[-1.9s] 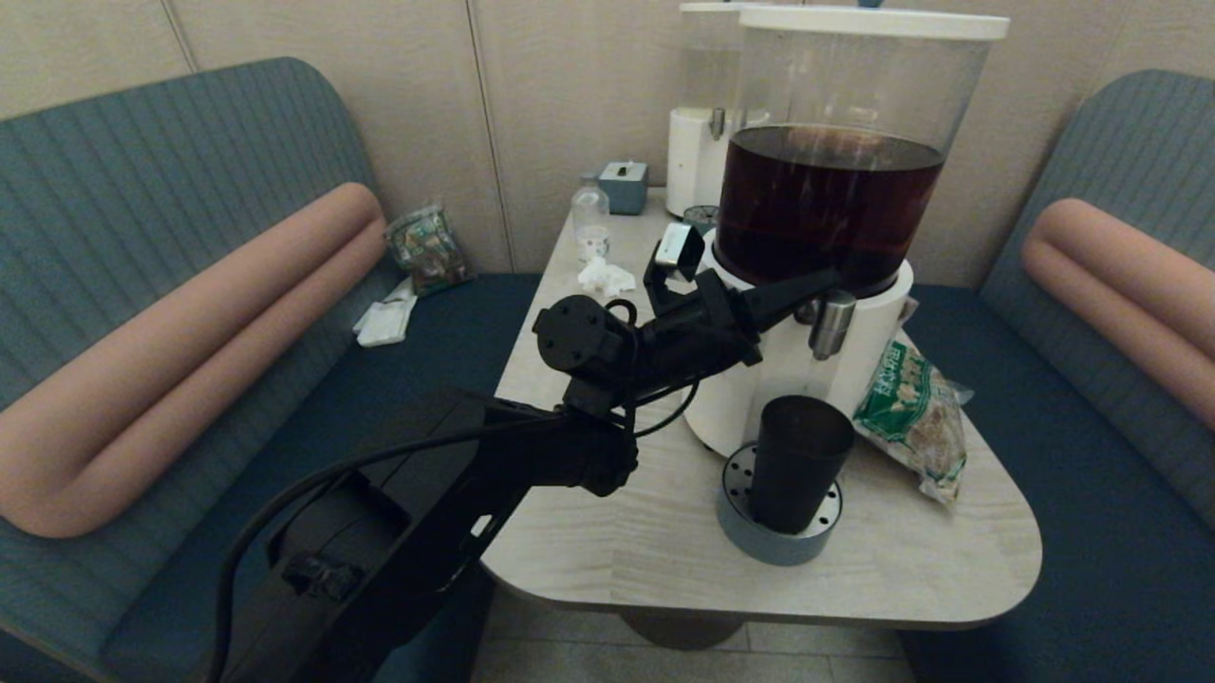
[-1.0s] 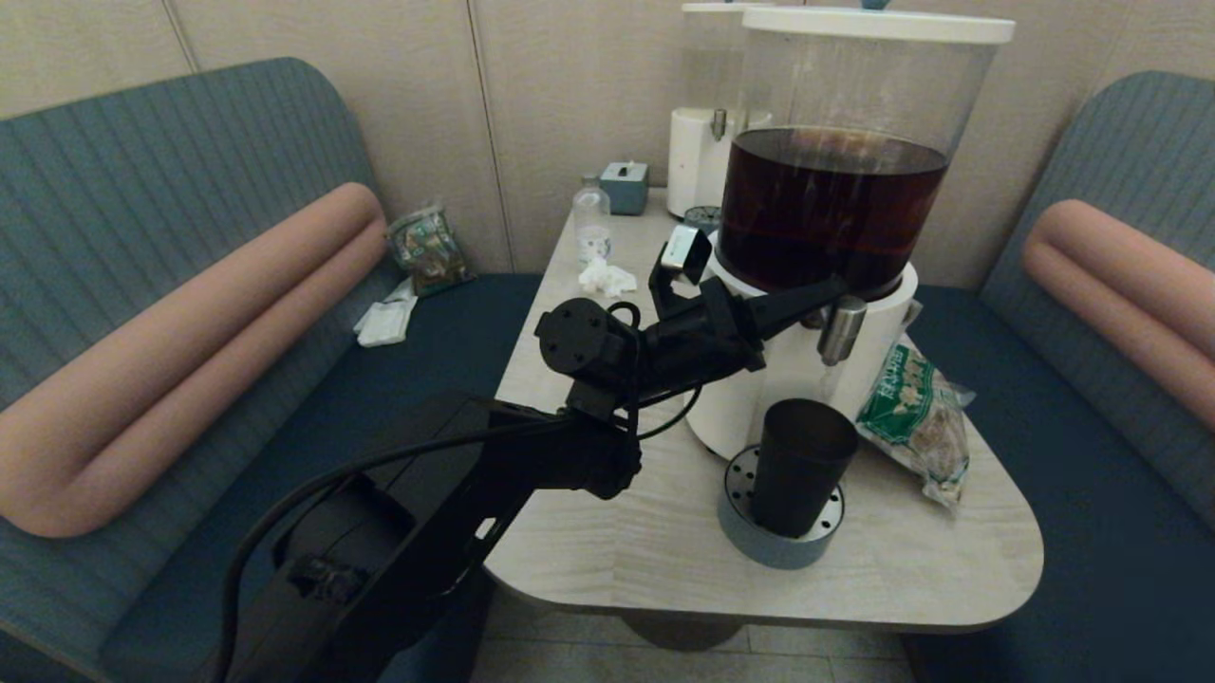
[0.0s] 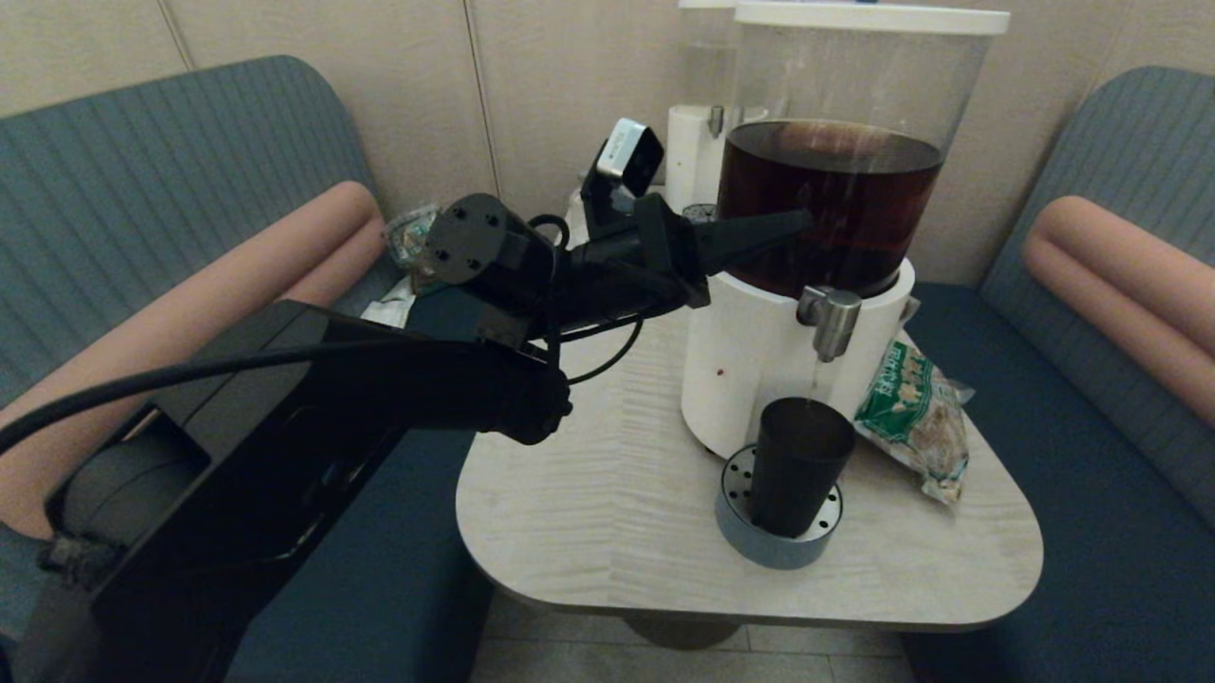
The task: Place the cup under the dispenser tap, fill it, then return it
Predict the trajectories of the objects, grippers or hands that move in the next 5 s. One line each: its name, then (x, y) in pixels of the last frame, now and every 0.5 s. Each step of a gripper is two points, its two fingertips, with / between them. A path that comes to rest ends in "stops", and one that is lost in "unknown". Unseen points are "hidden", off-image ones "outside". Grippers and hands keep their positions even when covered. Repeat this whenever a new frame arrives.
robot's left gripper: (801, 219)/(801, 218) (780, 289)/(780, 289) (772, 286)/(773, 287) (774, 276)/(775, 277) (794, 276)/(795, 277) (810, 275)/(811, 276) (805, 280)/(806, 281) (790, 286)/(791, 287) (790, 291)/(791, 292) (805, 250)/(806, 251) (773, 36)/(773, 34)

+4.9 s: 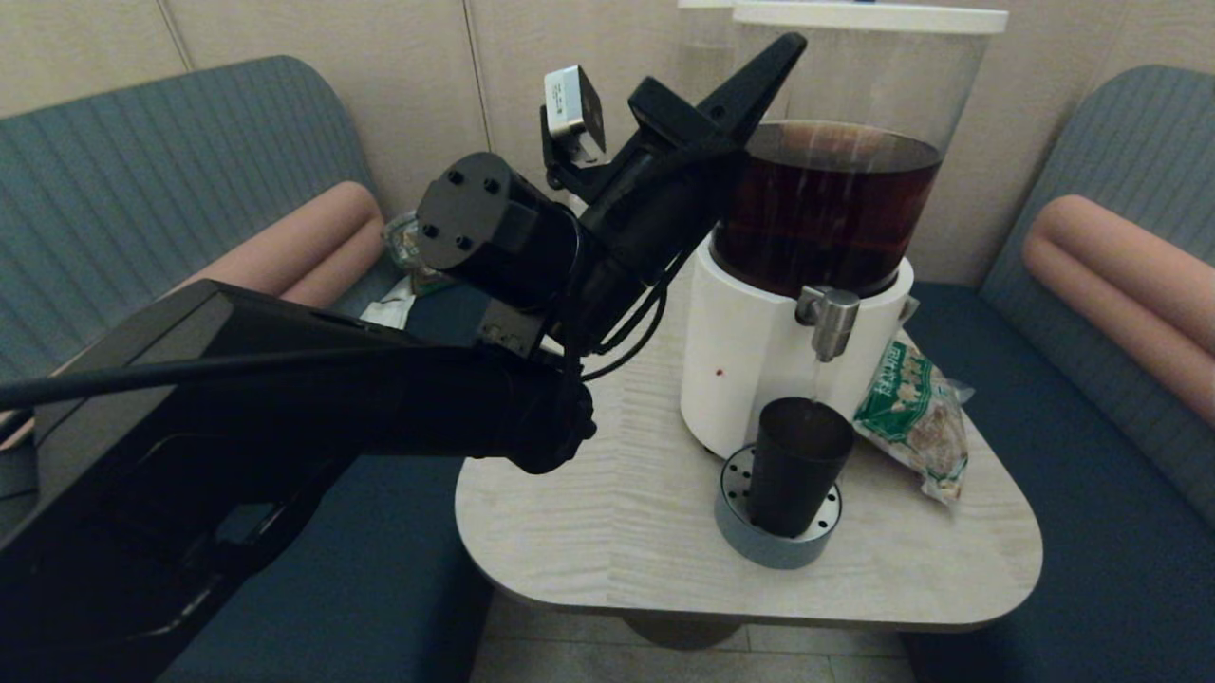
robot's left gripper: (783, 53)/(784, 50) (793, 108)/(792, 106) (856, 217)/(855, 215) (861, 249)/(860, 247) (851, 267)/(850, 265) (841, 272)/(841, 270) (850, 274)/(849, 272) (857, 290)/(856, 289) (858, 287)/(857, 286) (840, 285)/(840, 284) (819, 271)/(819, 270)

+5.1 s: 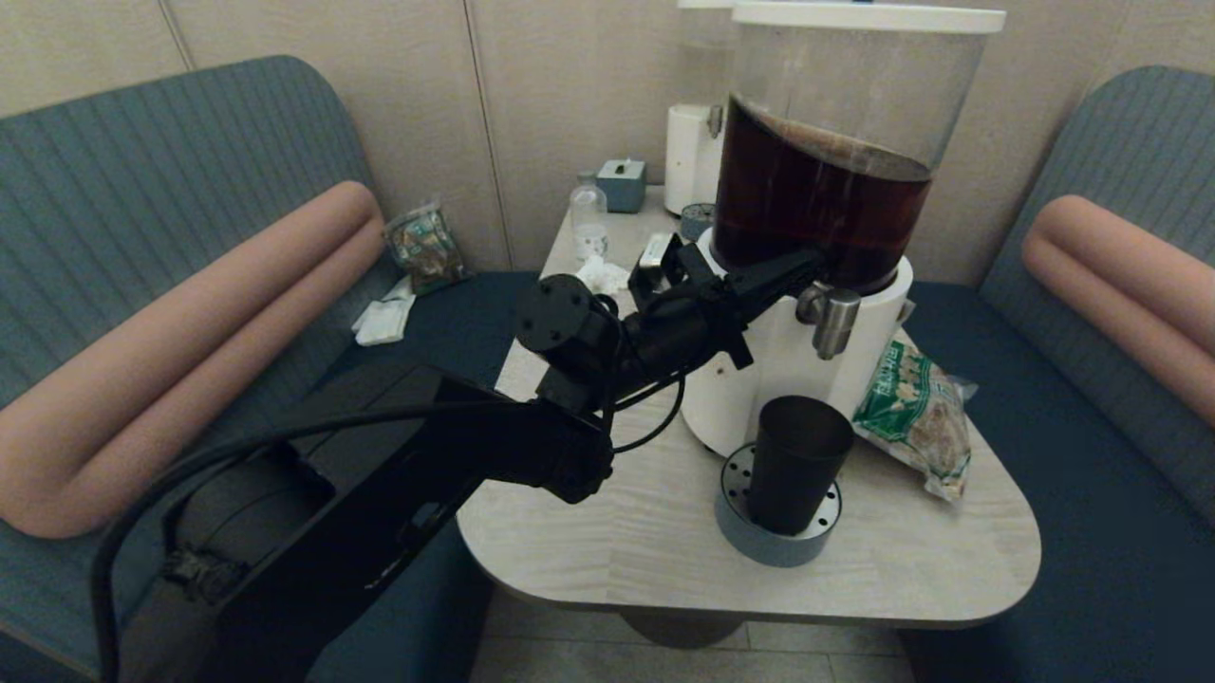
robot's left gripper: (813, 257)/(813, 256) (791, 239)/(791, 238) (710, 191)/(710, 188) outside (253, 250)/(253, 250) (380, 335)/(381, 336) (517, 382)/(520, 391) (575, 385)/(590, 439) (642, 410)/(662, 484) (692, 426)/(721, 506) (731, 423)/(769, 504)

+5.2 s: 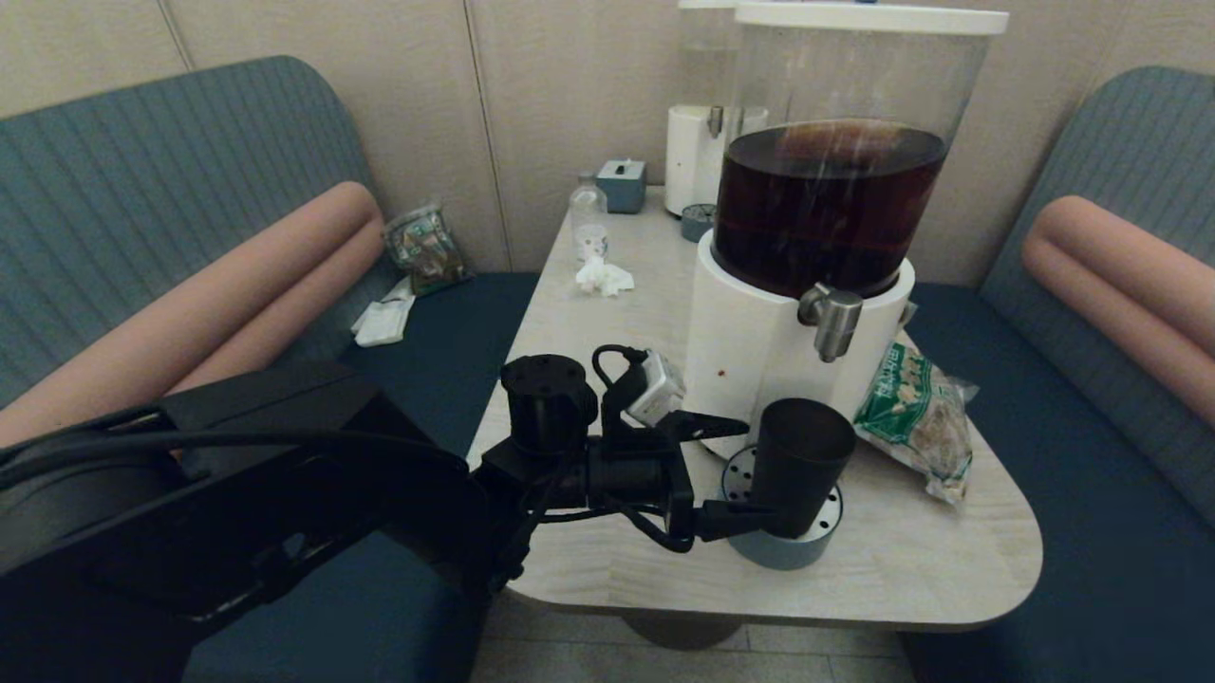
robot's left gripper: (745, 426)/(785, 508) (760, 434)/(803, 516) (775, 448)/(820, 530) (780, 440)/(828, 520) (780, 433)/(830, 511) (781, 427)/(832, 503) (786, 420)/(840, 494) (782, 423)/(836, 496) (778, 420)/(835, 491) (780, 418)/(837, 490) (789, 432)/(824, 476)

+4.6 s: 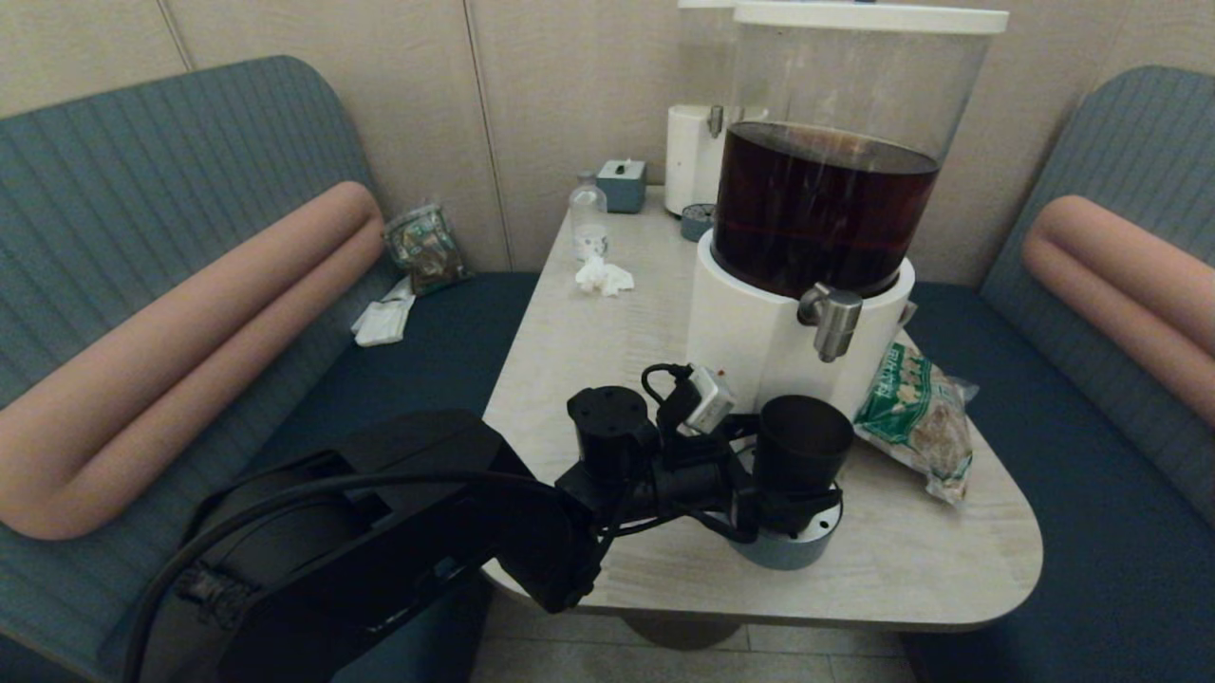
black plastic cup: (799, 461) (790, 454) (769, 449) (744, 443) (683, 425) (621, 407) (603, 401) (600, 402) (594, 402) (582, 406) (568, 403)
robot's left gripper: (780, 419)/(837, 490) (789, 433)/(823, 476) (782, 436)/(817, 478) (746, 423)/(779, 462) (682, 409)/(713, 441) (626, 393)/(654, 419) (609, 388)/(637, 411) (607, 389)/(635, 412) (600, 390)/(627, 412) (585, 394)/(612, 413) (557, 383)/(582, 398)

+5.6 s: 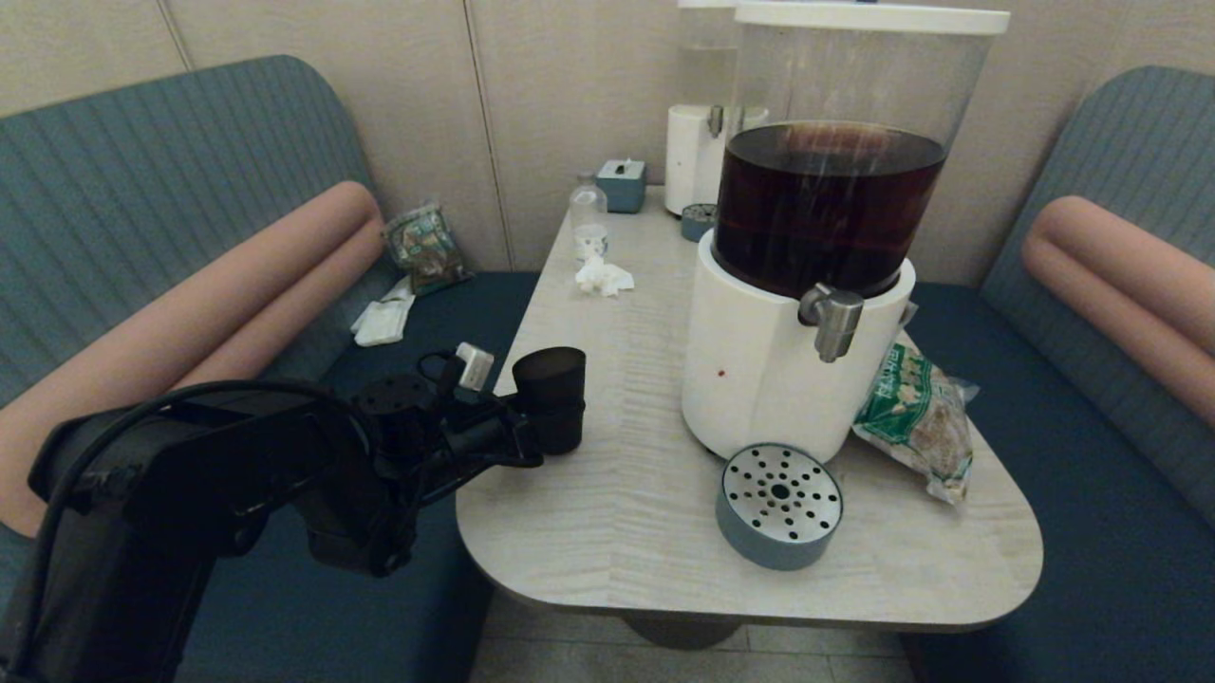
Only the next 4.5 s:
robot's left gripper: (555, 389)/(580, 404) (549, 387)/(585, 409) (536, 402)/(579, 428) (524, 407)/(569, 434) (501, 431)/(548, 467) (420, 464)/(465, 539) (299, 461)/(318, 587) (118, 514)/(92, 639) outside outside

